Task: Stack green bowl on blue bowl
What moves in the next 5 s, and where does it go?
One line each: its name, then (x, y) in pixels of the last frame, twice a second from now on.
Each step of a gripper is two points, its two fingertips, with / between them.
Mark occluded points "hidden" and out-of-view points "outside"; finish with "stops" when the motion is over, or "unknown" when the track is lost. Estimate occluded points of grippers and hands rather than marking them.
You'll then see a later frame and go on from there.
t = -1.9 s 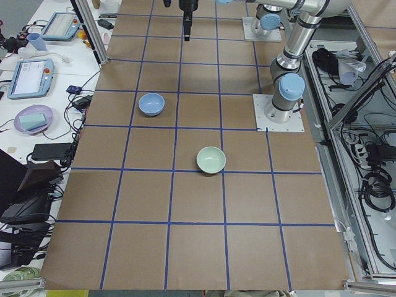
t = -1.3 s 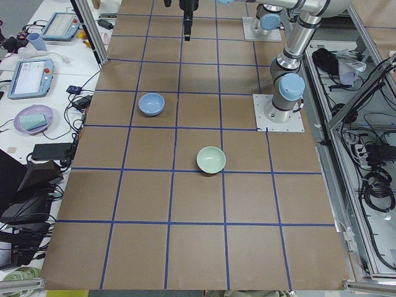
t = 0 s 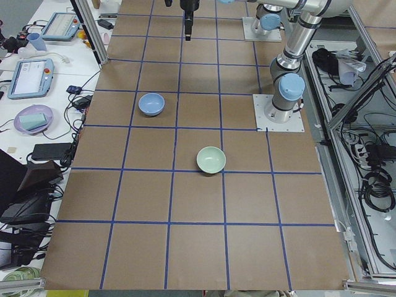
black two-finger gripper: (188, 41)/(188, 37) (187, 48)/(187, 44) (187, 59)/(187, 54) (191, 93)/(191, 87) (202, 133)/(202, 126) (211, 169)/(211, 161) (211, 183)/(211, 173) (210, 184)/(210, 174) stops

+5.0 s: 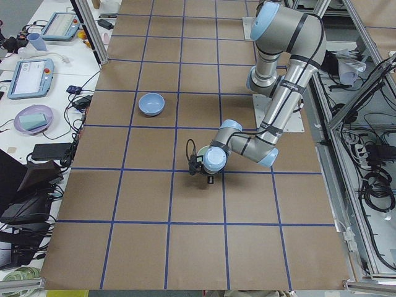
green bowl: (211, 158) (211, 158) (211, 158) (204, 152) (193, 140) (182, 127) (169, 111) (156, 95) (152, 96) (148, 99) (148, 100)
black two-finger gripper: (210, 183)/(210, 176) (210, 183)/(210, 176) (210, 183)/(210, 176) (203, 176)/(203, 169) (191, 163)/(191, 157) (178, 149)/(179, 145) (166, 132)/(166, 128) (154, 115)/(154, 111) (150, 116)/(150, 112) (146, 116)/(146, 112) (146, 117)/(146, 112)

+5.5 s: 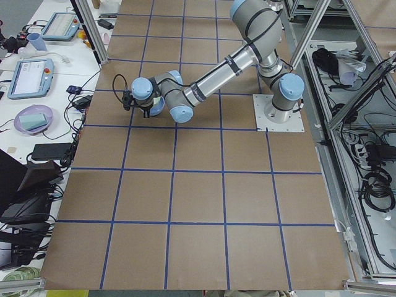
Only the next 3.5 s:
black two-finger gripper: (147, 118)/(147, 113) (147, 118)/(147, 112) (147, 113)/(147, 107) (147, 107)/(148, 101) (156, 81)/(156, 75) (170, 60)/(170, 55) (183, 41)/(183, 37) (185, 43)/(185, 38)

